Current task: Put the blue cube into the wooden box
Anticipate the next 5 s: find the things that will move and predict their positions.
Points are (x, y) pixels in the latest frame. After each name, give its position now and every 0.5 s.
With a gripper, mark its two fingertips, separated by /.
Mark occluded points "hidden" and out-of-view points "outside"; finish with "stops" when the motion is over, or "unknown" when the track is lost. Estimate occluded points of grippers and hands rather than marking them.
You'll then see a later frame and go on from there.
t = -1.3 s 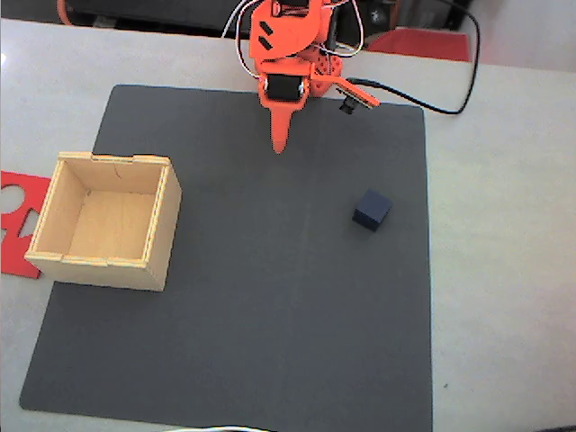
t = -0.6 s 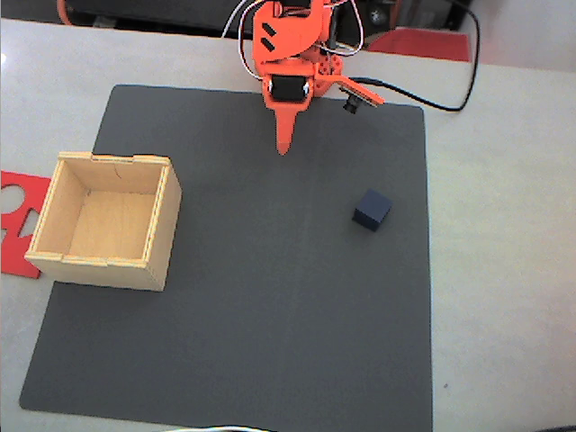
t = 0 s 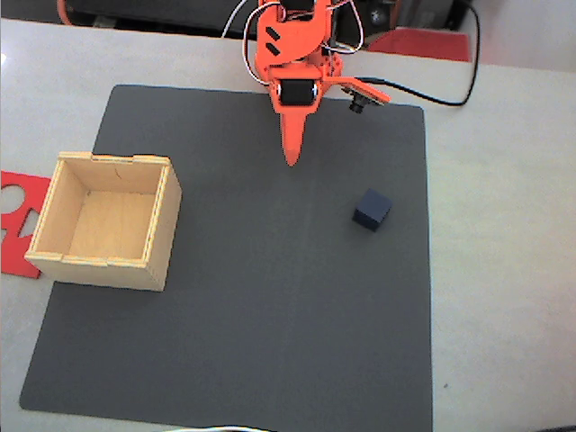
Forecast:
dark blue cube: (372, 211) (372, 211) (372, 211) (372, 211) (372, 211) (372, 211) (372, 211) (367, 213) (281, 166) (101, 91) (38, 130)
gripper: (289, 159)/(290, 162) (290, 181)/(298, 200) (329, 176)/(371, 196) (343, 180)/(389, 198) (350, 191)/(405, 211) (338, 203)/(389, 228) (351, 201)/(401, 227) (357, 213)/(374, 222) (308, 198)/(322, 212) (46, 60)/(29, 58) (44, 160)/(26, 172)

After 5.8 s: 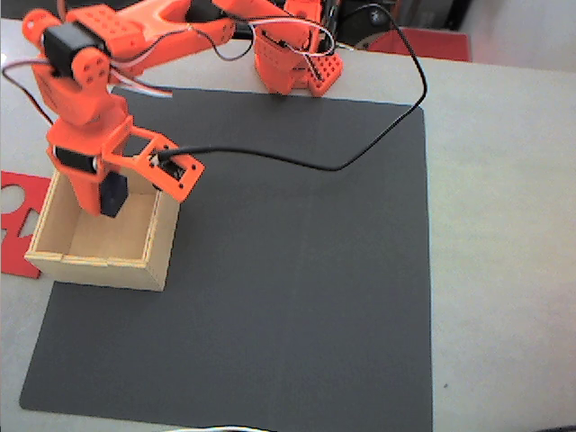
dark blue cube: (109, 193) (95, 170) (88, 168) (98, 198) (120, 227) (123, 234) (121, 235) stops
gripper: (110, 191)/(99, 208) (98, 168)/(85, 184) (93, 167)/(80, 182) (99, 195)/(87, 210) (123, 226)/(114, 243) (113, 222)/(99, 250) (101, 191)/(100, 192) (212, 45)/(212, 45) outside (274, 60)/(274, 60) (271, 148)/(271, 148)

